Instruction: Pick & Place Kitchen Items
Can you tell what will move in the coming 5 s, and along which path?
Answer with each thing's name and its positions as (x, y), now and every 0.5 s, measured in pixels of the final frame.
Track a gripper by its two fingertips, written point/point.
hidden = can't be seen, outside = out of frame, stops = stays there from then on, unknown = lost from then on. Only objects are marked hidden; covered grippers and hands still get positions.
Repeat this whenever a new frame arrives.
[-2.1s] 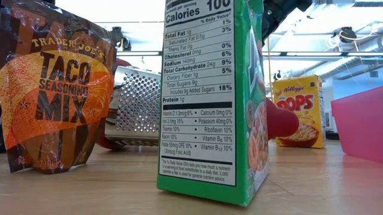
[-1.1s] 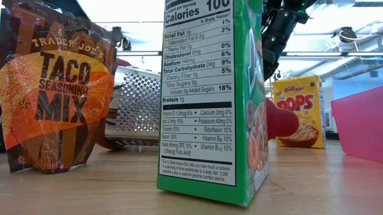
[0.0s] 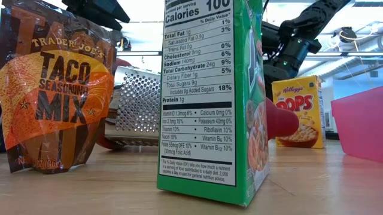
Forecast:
robot's right gripper: (258, 116)/(259, 117) (258, 119)/(259, 121) (259, 120)/(259, 121) (255, 114)/(256, 115) (258, 108)/(259, 110) (257, 119)/(259, 121) (255, 123)/(257, 125) (246, 121)/(248, 122) (234, 117)/(235, 118) (231, 141)/(230, 141) (234, 134)/(234, 134)

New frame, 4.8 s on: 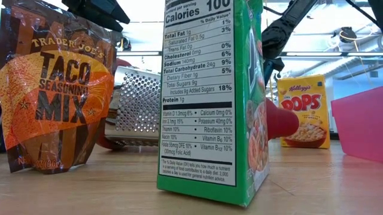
robot's left gripper: (125, 30)/(131, 22) (132, 22)/(139, 13) (164, 14)/(172, 4) (193, 6)/outside outside outside outside outside outside outside (172, 15)/(172, 12)
robot's right gripper: (234, 145)/(234, 144) (223, 100)/(223, 101) (209, 27)/(208, 30) outside outside outside outside outside outside outside outside

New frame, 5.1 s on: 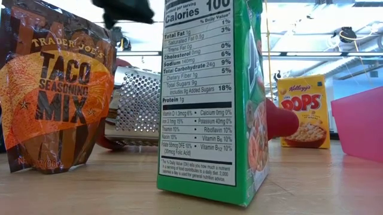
robot's left gripper: (153, 19)/(154, 16) (51, 45)/(52, 41) outside outside outside (48, 79)/(54, 74) (73, 71)/(78, 63) (84, 68)/(89, 60) stops
robot's right gripper: outside/(212, 2) (216, 9)/(215, 16) (217, 16)/(216, 21) (236, 32)/(235, 37) (280, 38)/(277, 44) (310, 61)/(306, 68) (311, 67)/(304, 78) (309, 75)/(303, 84) (307, 76)/(301, 85) (307, 73)/(301, 84) (308, 82)/(302, 91)

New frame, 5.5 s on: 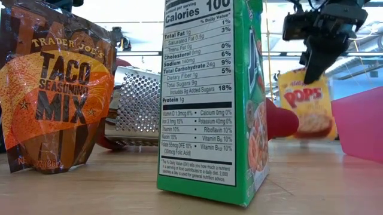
yellow Corn Pops cereal box: (308, 103) (329, 60) (378, 23) hidden hidden hidden hidden hidden hidden hidden hidden
robot's left gripper: (86, 68)/(90, 59) (89, 65)/(94, 56) (96, 58)/(100, 46) (102, 51)/(105, 38) (103, 50)/(106, 38) (105, 49)/(108, 37) (105, 49)/(108, 37) (105, 49)/(108, 37) (108, 46)/(113, 35) stops
robot's right gripper: (306, 81)/(304, 84) (324, 37)/(322, 40) outside outside outside outside outside outside (362, 39)/(361, 48) (326, 71)/(332, 72) (305, 103)/(313, 103)

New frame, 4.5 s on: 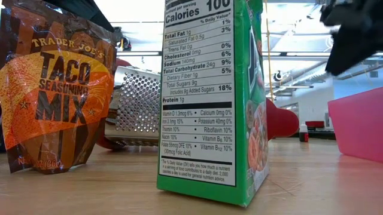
small red bottle with white cap: (303, 133) (303, 133) (303, 133) (300, 133) (297, 133) (279, 136) (269, 137) stops
robot's right gripper: (326, 71)/(332, 72) (305, 103)/(313, 103) (298, 122)/(306, 122) (298, 128)/(306, 128) (296, 126)/(301, 127) (297, 127)/(298, 127) (277, 117)/(279, 118) (266, 113)/(273, 115) (265, 123)/(275, 124) (265, 128)/(275, 129) (267, 135)/(275, 135)

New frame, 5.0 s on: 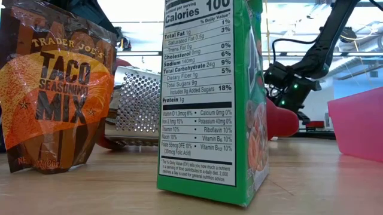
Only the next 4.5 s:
robot's left gripper: (113, 47)/(120, 38) (118, 46)/(126, 36) (145, 19)/(153, 5) outside outside outside outside outside outside outside
robot's right gripper: (267, 135)/(275, 135) (260, 121)/(263, 122) (239, 71)/(240, 74) (237, 7)/(236, 12) outside outside outside outside outside outside

